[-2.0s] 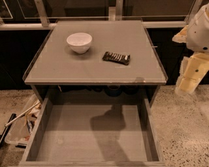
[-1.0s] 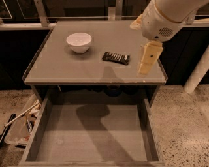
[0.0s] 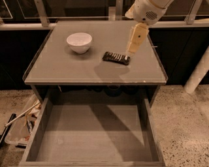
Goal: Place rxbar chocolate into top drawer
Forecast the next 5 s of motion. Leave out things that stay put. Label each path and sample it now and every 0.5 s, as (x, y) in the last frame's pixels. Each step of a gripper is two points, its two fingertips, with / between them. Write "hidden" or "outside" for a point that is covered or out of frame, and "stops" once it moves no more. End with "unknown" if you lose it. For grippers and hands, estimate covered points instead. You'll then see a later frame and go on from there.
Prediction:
robot gripper: (130, 54)/(126, 15) (130, 54)/(128, 16) (129, 58)/(133, 22) (128, 67)/(134, 34) (127, 69)/(133, 37) (124, 66)/(130, 36) (122, 67)/(129, 38) (119, 68)/(126, 41) (117, 69)/(124, 44) (115, 69)/(122, 47) (115, 68)/(119, 51)

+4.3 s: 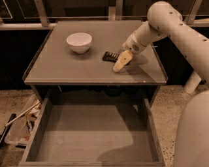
black rxbar chocolate bar: (116, 58) (116, 58) (115, 59) (114, 61) (116, 61) (119, 61) (125, 63) (133, 68) (137, 85) (138, 100) (134, 102)
robot gripper: (116, 70)/(123, 46) (115, 68)/(120, 50) (115, 67)/(118, 52) (115, 65)/(117, 55) (117, 65)/(118, 55) (120, 66)/(121, 55) (126, 68)/(127, 57) (133, 73)/(134, 61) (137, 91)/(138, 78) (138, 106)/(139, 92) (134, 108)/(135, 95)

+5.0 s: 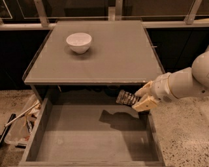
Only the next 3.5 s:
black rxbar chocolate bar: (134, 102) (125, 110) (119, 115) (115, 118) (114, 121) (113, 122) (114, 121) (115, 120)
robot gripper: (134, 108)/(135, 95) (125, 116)/(127, 103) (118, 121)/(121, 108) (114, 124)/(117, 112) (112, 127)/(116, 115) (112, 129)/(116, 117) (112, 127)/(116, 115) (113, 126)/(119, 112)

